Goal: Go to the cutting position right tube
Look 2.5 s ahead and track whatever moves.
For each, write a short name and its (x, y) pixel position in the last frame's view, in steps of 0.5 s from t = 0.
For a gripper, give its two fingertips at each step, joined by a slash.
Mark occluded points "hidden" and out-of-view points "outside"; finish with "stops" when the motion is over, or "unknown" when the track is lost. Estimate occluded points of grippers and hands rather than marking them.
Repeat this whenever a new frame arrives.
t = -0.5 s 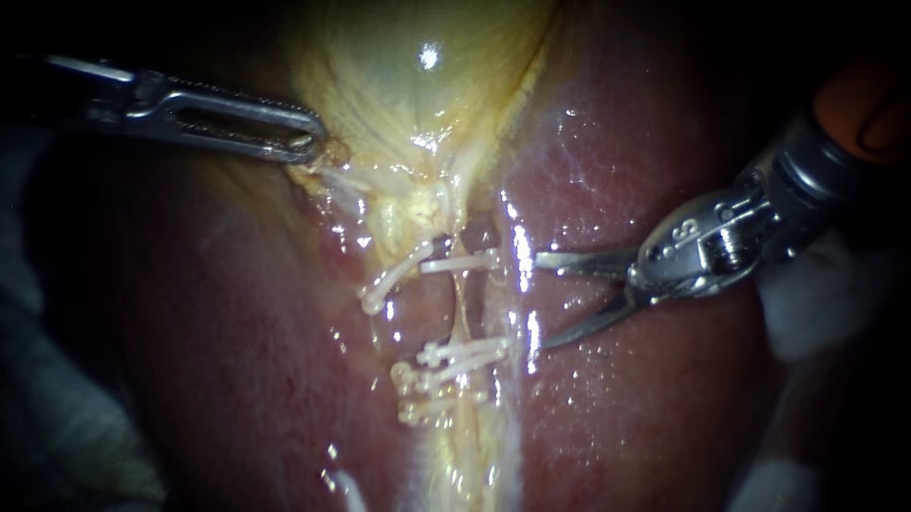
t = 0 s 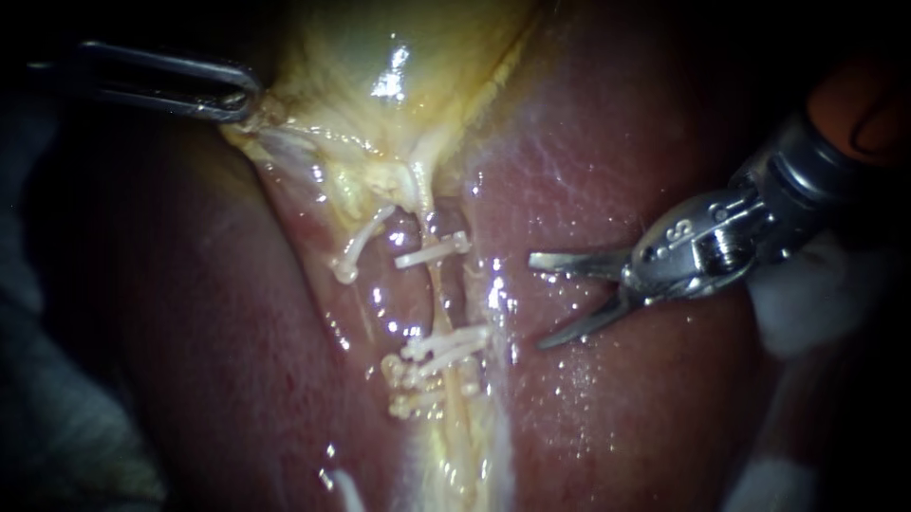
right gripper: (530, 260)/(539, 344) (473, 265)/(473, 343) (428, 273)/(429, 345) (384, 281)/(385, 347) (348, 291)/(352, 355) (329, 300)/(340, 368)

